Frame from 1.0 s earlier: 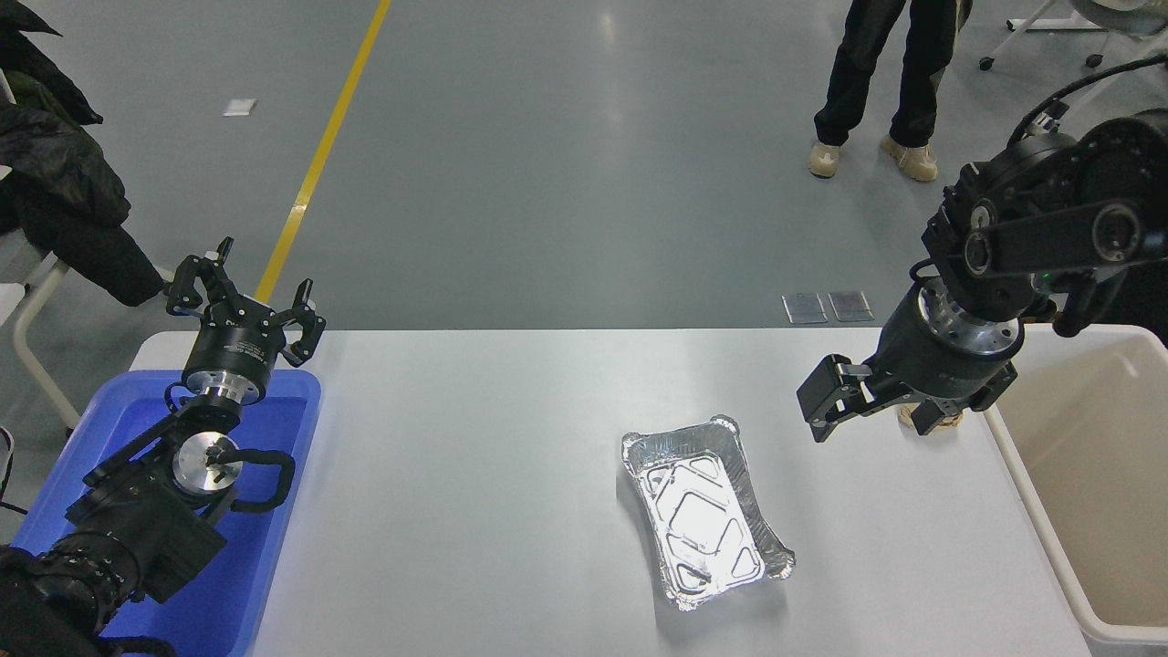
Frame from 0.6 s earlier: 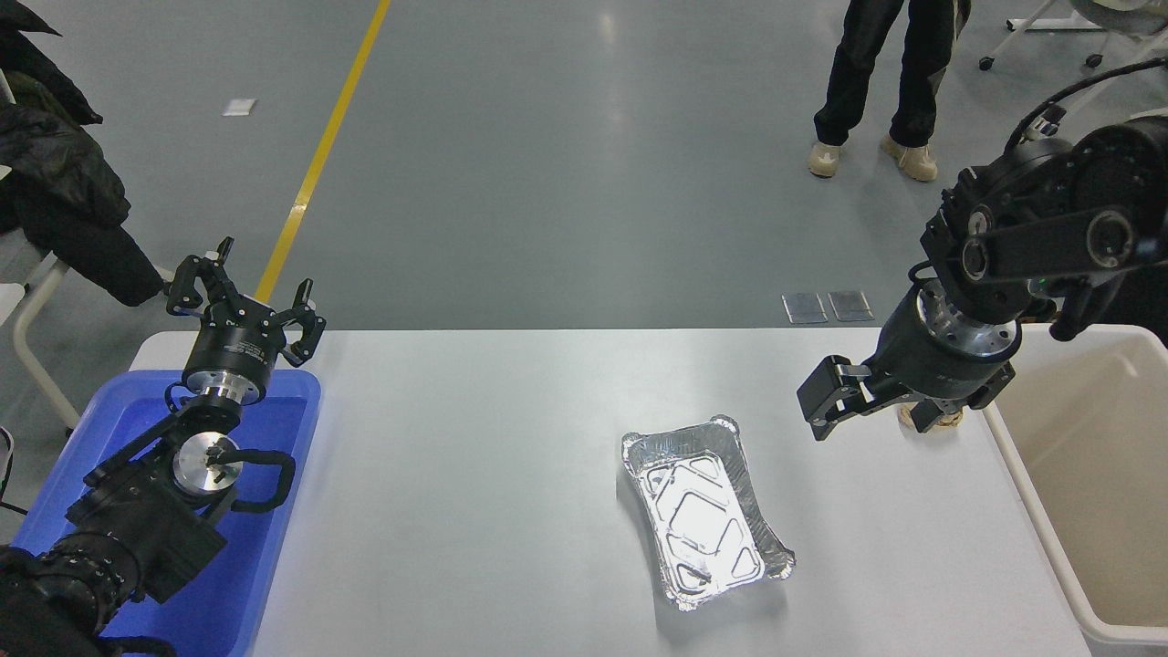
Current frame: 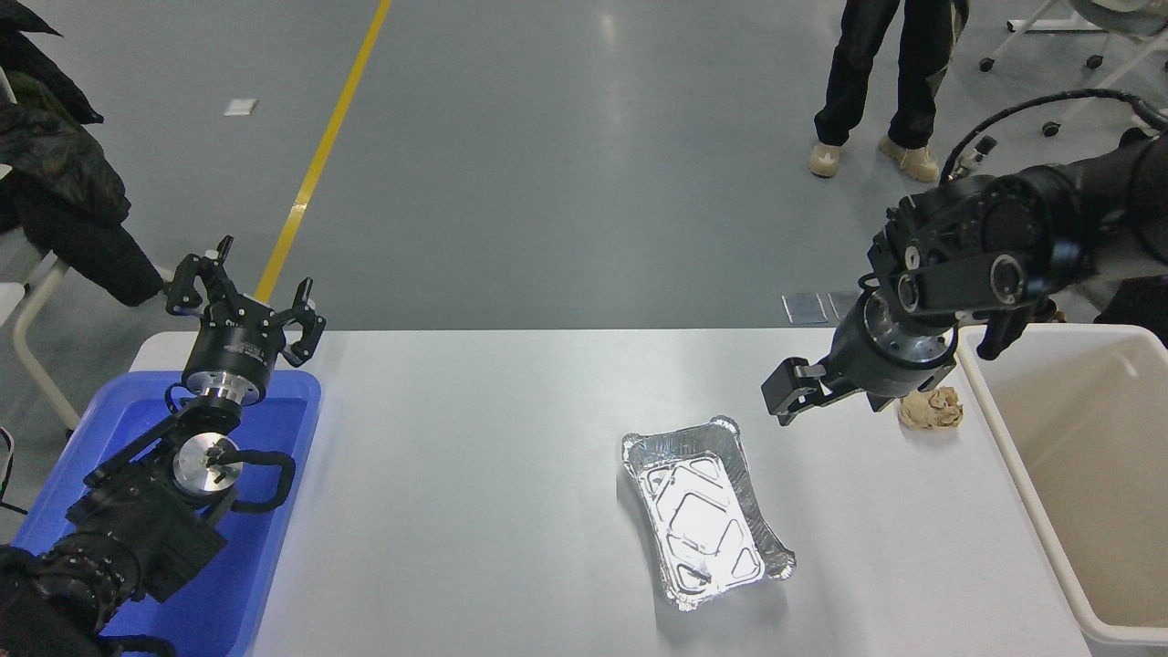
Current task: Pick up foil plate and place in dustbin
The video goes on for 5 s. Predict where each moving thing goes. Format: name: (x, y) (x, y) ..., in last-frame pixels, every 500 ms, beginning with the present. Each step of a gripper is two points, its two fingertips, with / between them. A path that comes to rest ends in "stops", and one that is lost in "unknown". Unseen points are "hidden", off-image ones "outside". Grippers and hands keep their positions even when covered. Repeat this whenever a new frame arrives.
silver foil tray: (703, 513) (703, 513) (703, 513) (703, 513) (703, 513) (709, 508) (712, 485) (766, 405) (871, 338) (1082, 234) (1166, 243)
robot's right gripper: (790, 413)/(875, 402) (755, 425)/(829, 412) (748, 471)/(817, 460) (748, 489)/(814, 481) (756, 502)/(787, 499) (767, 501)/(767, 501) (749, 491)/(749, 491) (821, 392)/(821, 392) (947, 313)/(947, 313) outside outside

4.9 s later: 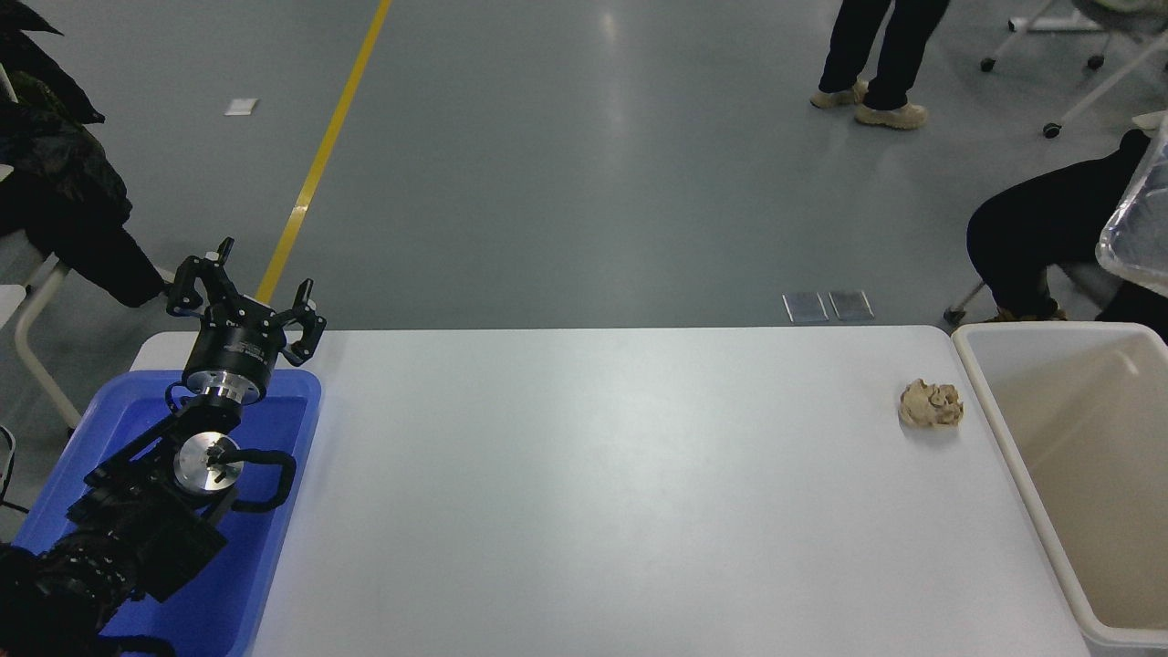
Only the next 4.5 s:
silver foil tray: (1166, 210) (1166, 379) (1166, 488) hidden hidden hidden hidden hidden hidden hidden
robot's right gripper: outside outside outside outside outside (1125, 319)/(1153, 388) (979, 227)/(1041, 269) (859, 283)/(937, 294) (843, 377)/(929, 373) (786, 428)/(874, 417)

